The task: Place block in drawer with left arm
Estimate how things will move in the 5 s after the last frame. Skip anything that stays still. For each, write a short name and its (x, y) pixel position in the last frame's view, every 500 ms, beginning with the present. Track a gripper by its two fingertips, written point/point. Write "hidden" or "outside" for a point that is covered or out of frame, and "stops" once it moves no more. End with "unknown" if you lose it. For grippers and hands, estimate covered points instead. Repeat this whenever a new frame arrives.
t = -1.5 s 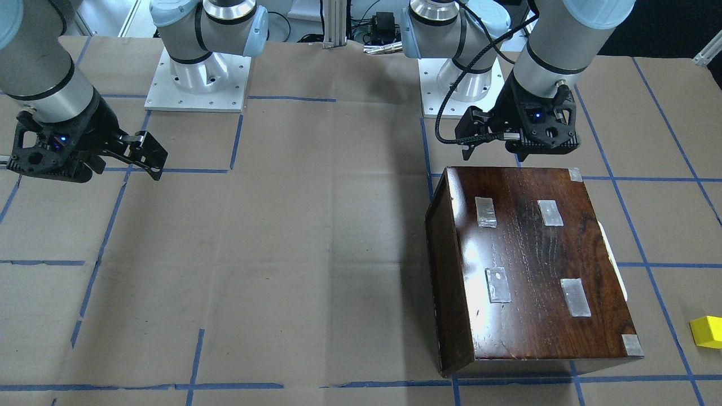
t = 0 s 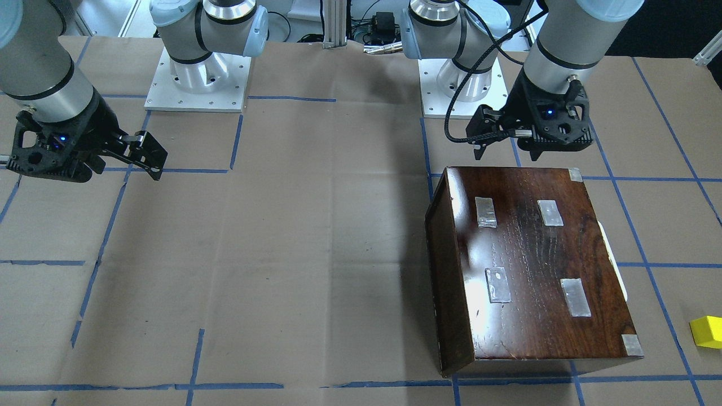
robot's left gripper: (528, 158)/(478, 157) (601, 171)/(550, 170) (650, 194)/(603, 192) (658, 217)/(619, 215) (659, 236)/(623, 234) (653, 254)/(619, 251) (647, 259)/(613, 256) (642, 263)/(609, 259) (636, 266)/(605, 262) stops

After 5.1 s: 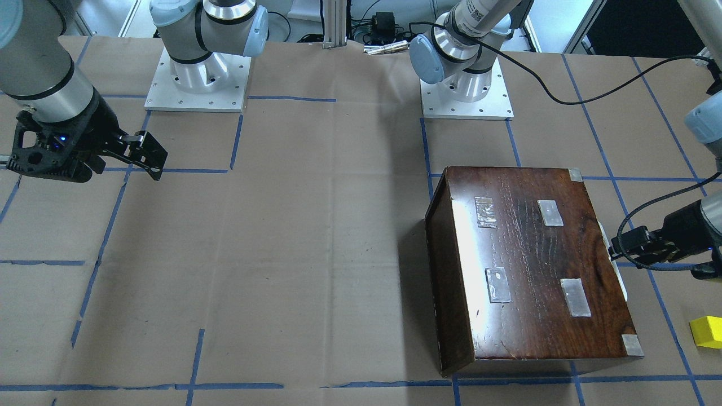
light wooden drawer: (544, 272) (558, 272) (572, 272) (585, 272) (596, 272) (606, 272) (615, 272) stops
robot's left gripper: (634, 264)/(602, 259) (641, 260)/(607, 255) (660, 255)/(625, 251) (681, 256)/(645, 252) (695, 253)/(659, 249) (706, 253)/(670, 250) outside/(698, 253) outside outside/(717, 303) outside/(704, 322) outside/(698, 330)

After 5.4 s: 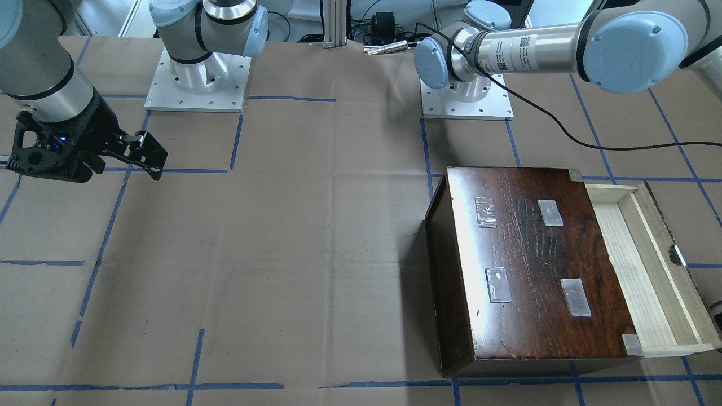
yellow block: hidden hidden (710, 233) (692, 237) (660, 245) (628, 252) (628, 254) stops
robot's left gripper: outside/(703, 332) outside outside (680, 219)/(655, 217) (648, 242)/(624, 240) (638, 252)/(615, 250) (643, 258)/(619, 256) (640, 259)/(617, 257) (650, 257)/(613, 255) (680, 245)/(637, 243) (647, 221)/(595, 217)

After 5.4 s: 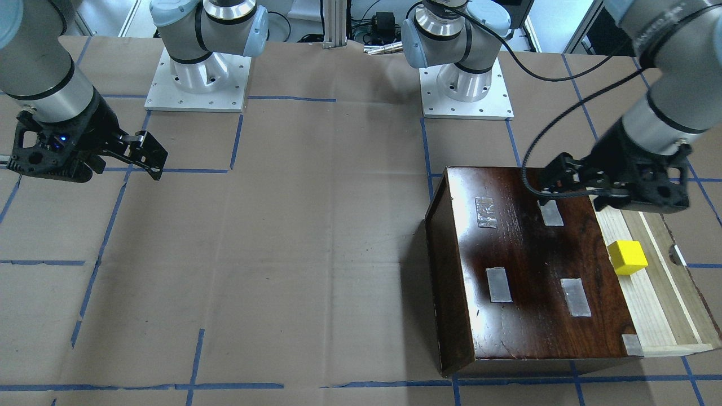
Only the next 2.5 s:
robot's left gripper: (555, 200)/(504, 193) (493, 187)/(443, 179) (492, 186)/(441, 178) (501, 188)/(450, 181) (510, 190)/(458, 187) (510, 190)/(458, 187)

